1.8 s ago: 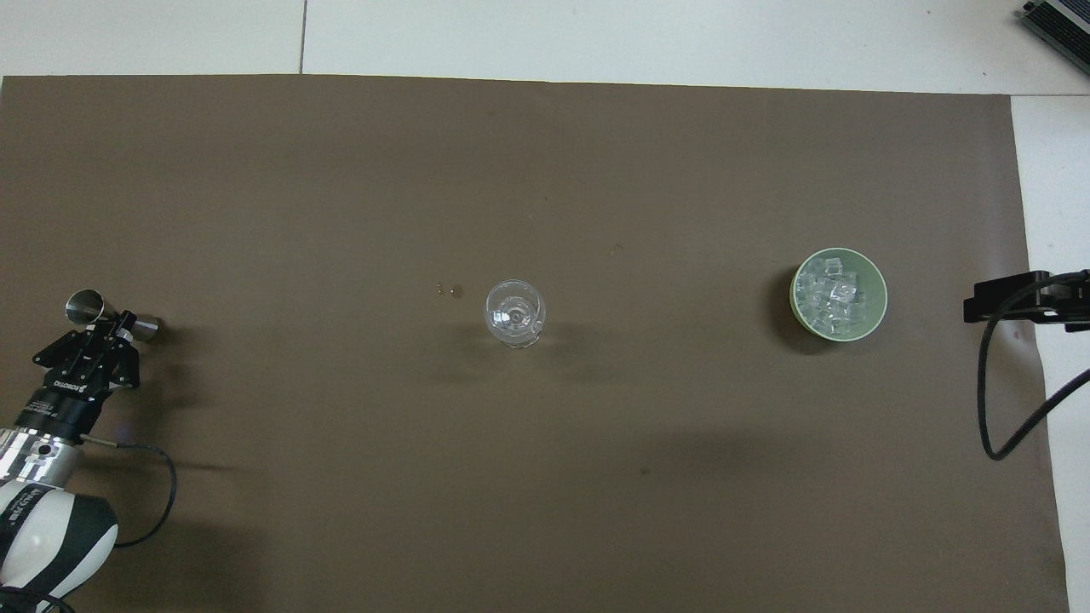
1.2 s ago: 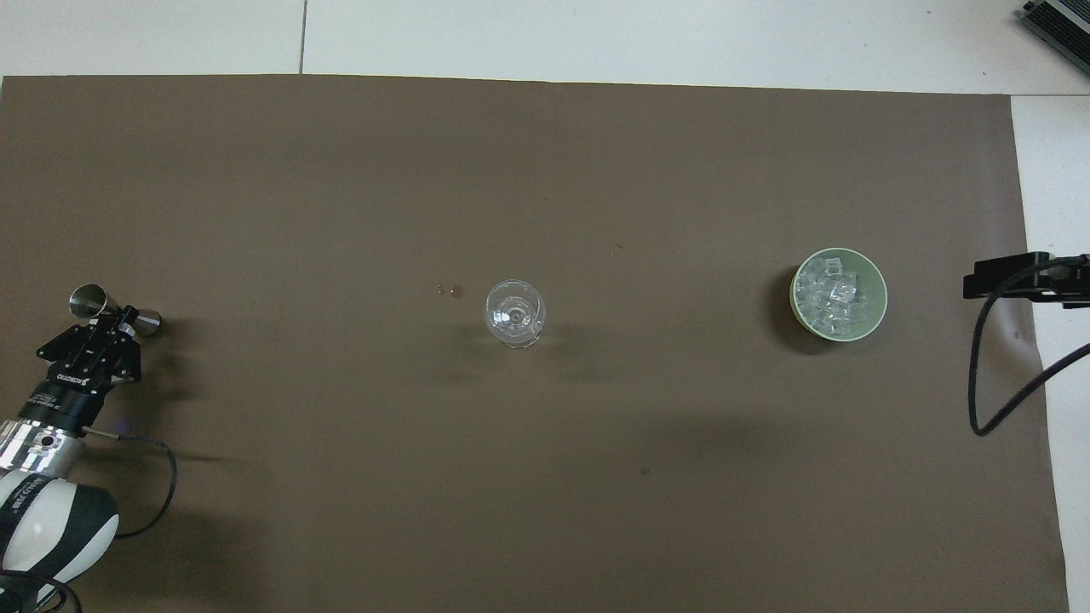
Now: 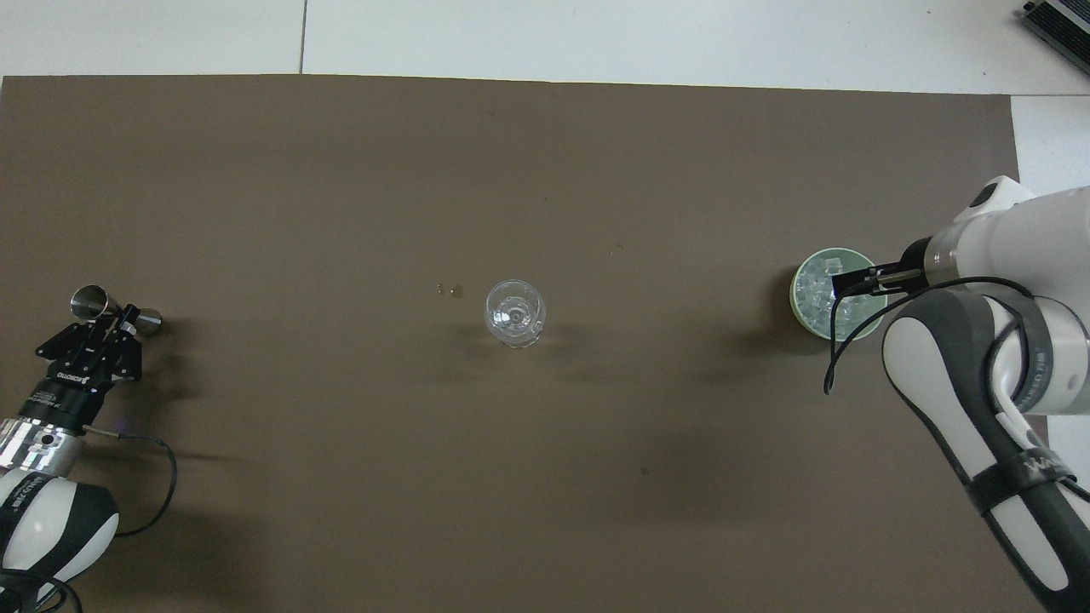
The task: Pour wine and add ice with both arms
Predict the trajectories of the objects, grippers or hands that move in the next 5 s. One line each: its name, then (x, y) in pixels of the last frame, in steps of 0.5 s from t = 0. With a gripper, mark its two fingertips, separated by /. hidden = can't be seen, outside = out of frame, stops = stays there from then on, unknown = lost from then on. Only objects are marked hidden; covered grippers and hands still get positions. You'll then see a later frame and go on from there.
robot's left gripper: (114, 302)/(131, 305) (107, 301)/(136, 308) (88, 304)/(146, 317) (78, 299)/(138, 313) (70, 293)/(133, 308) (54, 285)/(124, 300) (57, 240)/(138, 262) (69, 195)/(152, 243) (100, 173)/(148, 242) (116, 200)/(96, 265) (95, 257)/(28, 308)
robot's right gripper: (906, 277)/(839, 286) (883, 279)/(821, 288) (867, 292)/(818, 299) (864, 296)/(825, 301) (856, 300)/(829, 303) (850, 300)/(835, 302) (865, 293)/(824, 299) (863, 278)/(820, 285) (859, 280)/(819, 287) (847, 283)/(826, 286) (853, 279)/(832, 282)

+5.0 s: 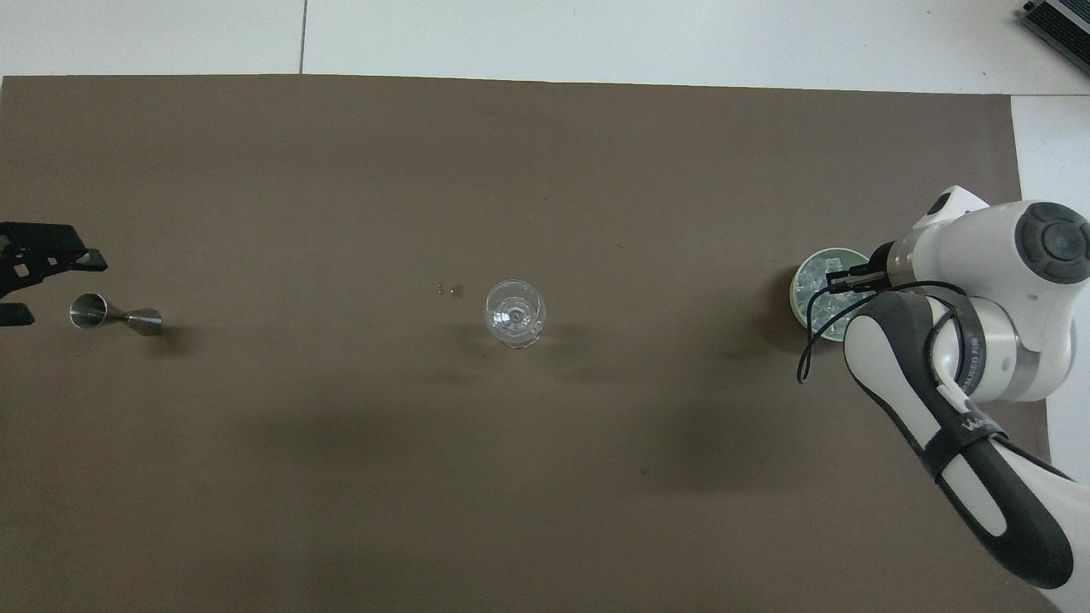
clear ice cube: hidden (872, 289) (869, 288) (857, 295) (775, 304) (664, 307) (607, 301) (571, 293) (536, 295) (519, 305) (515, 309)
robot's left gripper: (94, 259)/(27, 310) (112, 305)/(22, 335) (91, 306)/outside (87, 306)/outside (90, 306)/outside (93, 307)/outside (116, 312)/(21, 325) (124, 307)/(26, 318) (141, 308)/(46, 318) (151, 307)/(56, 315) (143, 306)/(46, 314)
robot's right gripper: (854, 278)/(833, 282) (882, 271)/(858, 272) (873, 270)/(846, 268) (881, 285)/(851, 281) (795, 295)/(765, 286) (677, 305)/(649, 294) (623, 294)/(597, 281) (589, 283)/(563, 269) (545, 290)/(520, 276) (532, 303)/(508, 290) (530, 299)/(507, 287)

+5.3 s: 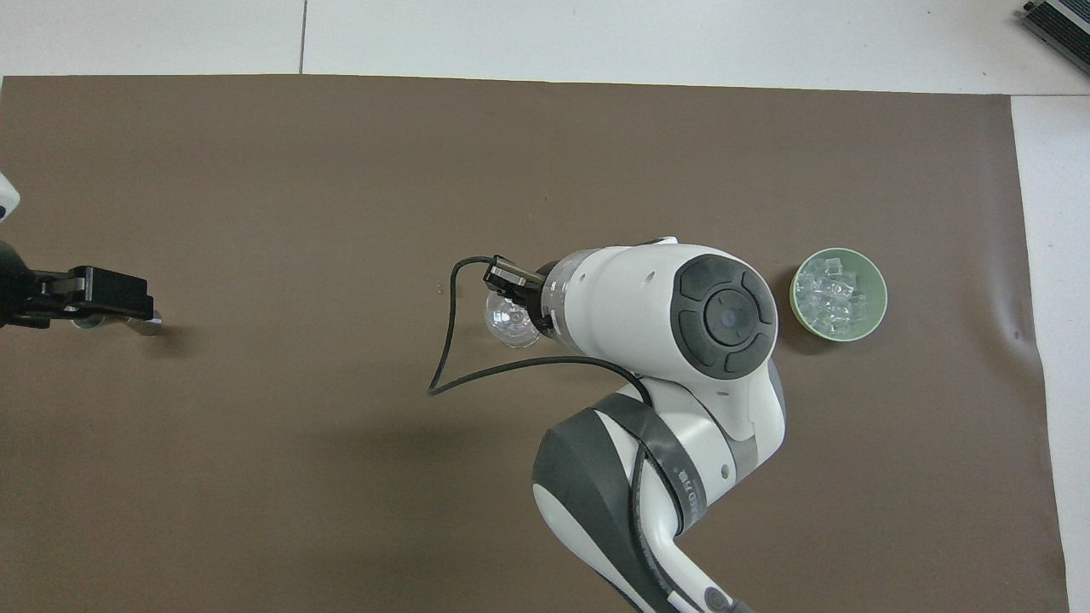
robot's right gripper: (529, 300)/(505, 288) (534, 308)/(492, 287) (561, 299)/(493, 268) (625, 252)/(556, 223) (710, 236)/(635, 211) (774, 253)/(693, 230) (858, 266)/(770, 243) (961, 280)/(865, 264) (1039, 285)/(942, 267) (1040, 301)/(945, 281) (1044, 313)/(947, 293)

